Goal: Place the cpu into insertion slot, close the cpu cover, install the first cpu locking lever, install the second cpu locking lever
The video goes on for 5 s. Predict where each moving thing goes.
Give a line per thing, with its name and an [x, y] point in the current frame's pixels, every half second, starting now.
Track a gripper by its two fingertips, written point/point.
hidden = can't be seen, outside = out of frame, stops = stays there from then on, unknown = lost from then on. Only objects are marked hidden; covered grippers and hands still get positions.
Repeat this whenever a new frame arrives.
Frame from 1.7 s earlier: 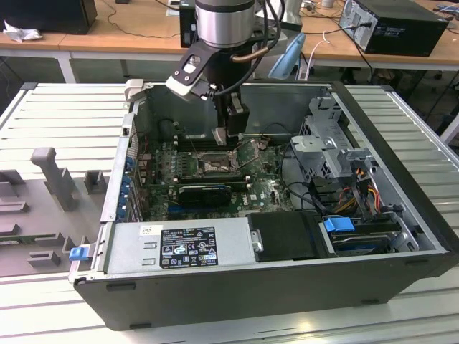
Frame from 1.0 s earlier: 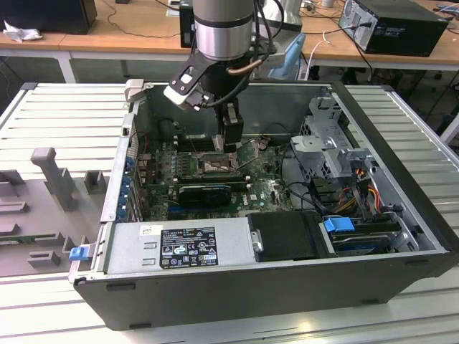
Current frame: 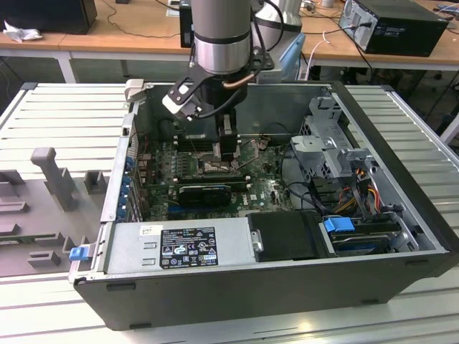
silver square CPU: [226, 152] [224, 156] [222, 156] [222, 155] [220, 157] [218, 159] [216, 161] stops
gripper: [227, 161]/[225, 146] [223, 166]/[222, 150] [222, 164]/[221, 149] [222, 163]/[220, 148] [219, 163]/[217, 149] [216, 165]/[214, 151] [216, 170]/[214, 156] stops

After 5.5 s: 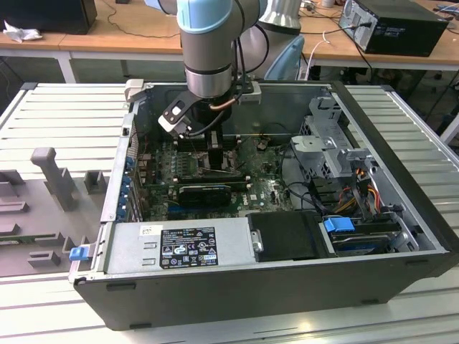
gripper: [216, 170]/[215, 153] [216, 164]/[215, 154] [216, 157]/[216, 157] [216, 156]/[216, 156] [216, 155]/[216, 155] [216, 154]/[216, 154] [216, 152]/[216, 152] [219, 152]/[219, 152] [219, 146]/[219, 146] [220, 145]/[220, 145] [226, 145]/[226, 145]

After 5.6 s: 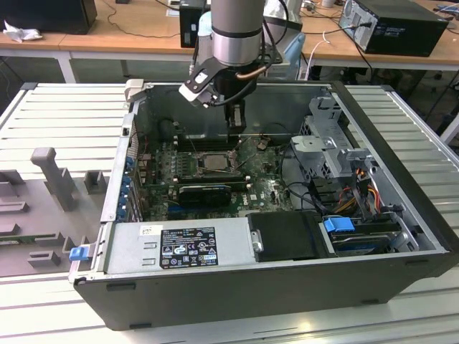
gripper: [233, 143]/[233, 142] [240, 141]/[240, 141] [250, 141]/[250, 141] [257, 142]/[256, 142] [261, 143]/[261, 143] [261, 146]/[261, 146] [260, 147]/[259, 146] [258, 147]/[258, 146] stops

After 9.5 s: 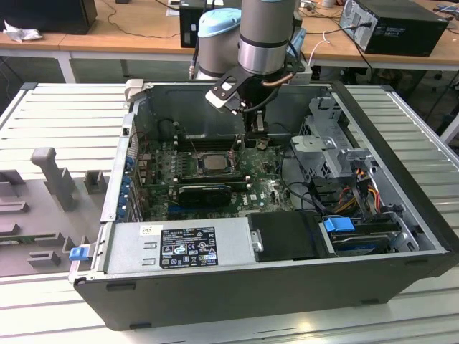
metal CPU cover frame: [237, 150] [236, 150] [235, 150] [234, 149] [234, 149] [231, 151] [225, 155] [219, 159] [216, 162] stops
gripper: [249, 147]/[249, 147] [248, 147]/[248, 147] [247, 147]/[247, 147] [246, 147]/[246, 147] [244, 147]/[244, 147] [243, 147]/[243, 147] [241, 147]/[241, 147] [238, 148]/[238, 147] [236, 149]/[236, 149] [230, 151]/[230, 150] [224, 151]/[224, 151]

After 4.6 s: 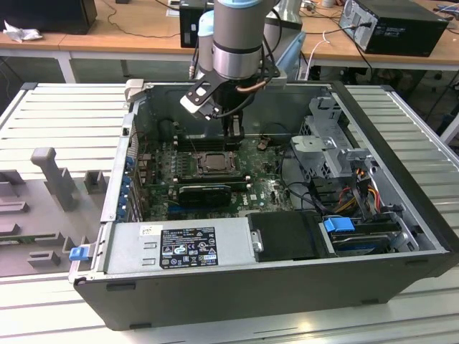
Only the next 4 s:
gripper: [229, 151]/[229, 150] [222, 151]/[222, 151] [217, 151]/[217, 151] [216, 151]/[216, 151] stops

